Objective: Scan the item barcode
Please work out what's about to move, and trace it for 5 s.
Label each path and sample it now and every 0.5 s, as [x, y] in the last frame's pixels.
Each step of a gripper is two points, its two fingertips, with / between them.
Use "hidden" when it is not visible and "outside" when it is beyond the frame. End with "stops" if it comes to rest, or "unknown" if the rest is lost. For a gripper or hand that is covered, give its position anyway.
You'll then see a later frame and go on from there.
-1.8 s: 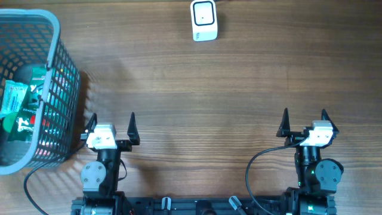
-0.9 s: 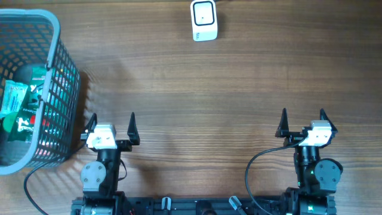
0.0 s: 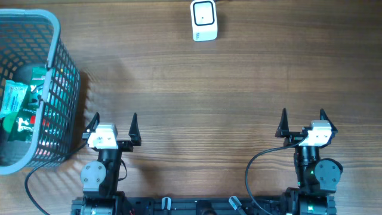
green 3M gloves pack: [30, 105] [30, 105] [30, 105] [30, 105] [30, 105] [30, 105] [30, 105] [32, 101] [40, 70] [165, 84] [219, 105]
robot's left gripper: [101, 113]/[133, 114] [101, 113]/[133, 114] [103, 112]/[135, 114] [115, 107]/[146, 114] [18, 75]/[51, 41] outside [38, 149]/[44, 118] [55, 111]/[55, 111] [12, 76]/[12, 75] [168, 94]/[168, 94] [168, 94]/[195, 92]

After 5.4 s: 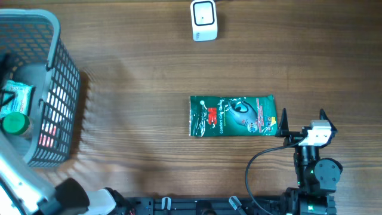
small jar with green lid: [18, 124] [18, 124] [17, 122] [16, 118] hidden [179, 108] stops
robot's left gripper: outside/[7, 62] [17, 141]/[22, 111] [20, 138]/[24, 122] outside [147, 82]/[162, 76] [168, 110]/[196, 101] outside [38, 104]/[61, 83] [56, 110]/[75, 95] [21, 78]/[37, 65] [116, 53]/[136, 46]

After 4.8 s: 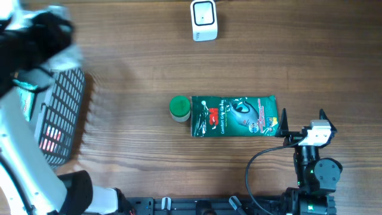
small jar with green lid: [180, 109] [180, 109] [180, 109] [180, 109] [180, 109] [180, 109] [180, 109] [186, 103] [189, 101] stops
white sachet: [64, 55] [155, 104] [153, 99] [153, 99] [153, 99] [153, 99] [153, 99] hidden [153, 99] stops
small red and white packet: [51, 139] [51, 139] hidden [51, 139] hidden hidden [121, 54] [140, 107] [147, 131] stops
robot's left gripper: [56, 40]/[77, 28] [149, 101]/[165, 96] [91, 27]/[129, 10] [13, 126]/[26, 93] [60, 141]/[61, 139] outside/[0, 80] [122, 68]/[123, 68] [160, 120]/[162, 119] [61, 48]/[97, 20] outside/[3, 78] [20, 124]/[28, 96]

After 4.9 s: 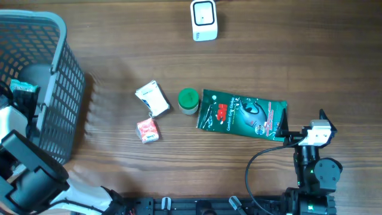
light teal wipes packet: [20, 100] [19, 99] [18, 98] [34, 104] [48, 110] [88, 99] [185, 70] [244, 99] [242, 96] stops
robot's left gripper: [22, 126]/[29, 98] [18, 119]/[27, 94] outside [0, 112]/outside [43, 132]/[47, 106] [21, 106]/[23, 101] [139, 40]/[144, 36] [238, 91]/[245, 91] outside outside outside

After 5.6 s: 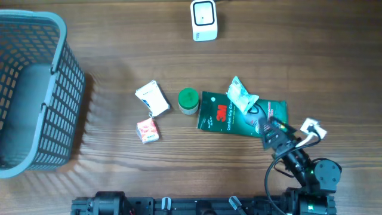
green 3M gloves pack: [242, 116] [242, 116] [242, 116] [242, 116] [242, 116] [251, 116] stops
small jar with green lid: [189, 101] [189, 101] [189, 101] [189, 101] [189, 101] [198, 103] [198, 103] [198, 103] [198, 103] [193, 107] [197, 109]
robot's left gripper: outside outside [80, 114]/[113, 114] [98, 130]/[122, 118] [99, 137]/[124, 124] [99, 137]/[124, 124] [88, 142]/[111, 125] [92, 145]/[114, 127] stops
robot's right gripper: [259, 120]/[268, 118] [242, 147]/[242, 142] [254, 124]/[273, 134] [195, 99]/[225, 98] [179, 100]/[204, 91] [189, 109]/[206, 98] [179, 90]/[206, 78] [188, 87]/[207, 111] [189, 98]/[200, 117] [184, 111]/[203, 112] [186, 106]/[215, 99]

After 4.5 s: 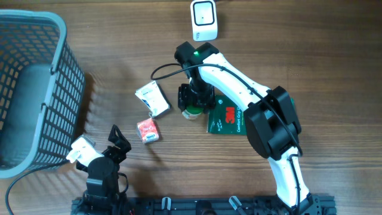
small jar with green lid: [193, 107] [197, 109] [197, 109] [198, 108] hidden hidden hidden hidden [362, 86] [372, 98] [375, 98]
robot's right gripper: [184, 111]/[203, 112] [186, 106]/[215, 99] [190, 95]/[204, 118] [192, 106]/[203, 122] [195, 91]/[216, 95] [201, 70]/[222, 71] [194, 3]/[214, 2] [226, 16]/[244, 16] [377, 76]/outside outside [251, 79]/[272, 92]

